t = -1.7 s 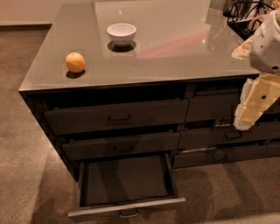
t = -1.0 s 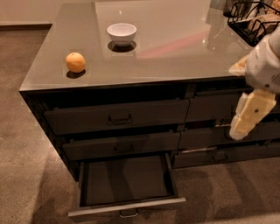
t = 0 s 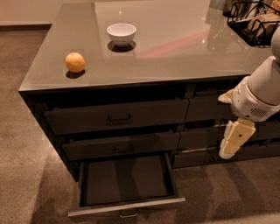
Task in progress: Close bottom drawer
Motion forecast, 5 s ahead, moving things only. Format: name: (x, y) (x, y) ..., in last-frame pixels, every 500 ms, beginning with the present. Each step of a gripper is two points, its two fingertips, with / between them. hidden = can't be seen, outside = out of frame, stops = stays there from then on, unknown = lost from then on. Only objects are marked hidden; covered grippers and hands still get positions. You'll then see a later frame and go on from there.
robot gripper: (219, 99)/(224, 157) (206, 130)/(212, 186) (200, 141)/(205, 195) (198, 141)/(202, 194) (189, 152)/(193, 203) (179, 165)/(185, 213) (178, 167)/(184, 215) (165, 177)/(173, 220) (150, 189)/(163, 222) (150, 188)/(160, 222) (149, 186)/(157, 222)

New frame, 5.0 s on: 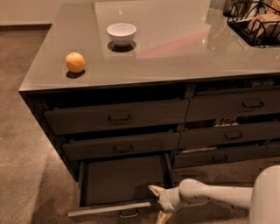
dark gray drawer with metal handle: (126, 187) (126, 187) (126, 186) (126, 185) (126, 182) (126, 181) (126, 181) (126, 181) (126, 181) (125, 180) (125, 178)
robot gripper: (149, 186)/(157, 222) (149, 181)/(154, 217) (148, 179)/(151, 212) (148, 179)/(149, 207) (149, 179)/(149, 202) (153, 169)/(152, 202) (156, 172)/(154, 207) (155, 184)/(154, 210) (150, 203)/(150, 206) (147, 201)/(147, 204) (146, 196)/(146, 198)

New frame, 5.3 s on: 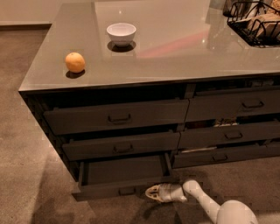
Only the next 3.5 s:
dark gray drawer with metal handle: (125, 176) (125, 174) (125, 172) (124, 169) (124, 166) stops
robot gripper: (146, 191)/(146, 194) (145, 187)/(145, 190) (142, 183)/(142, 186) (137, 178)/(137, 180) (135, 171)/(135, 173) (134, 166)/(134, 168) (134, 166)/(134, 168) (140, 171)/(140, 173)

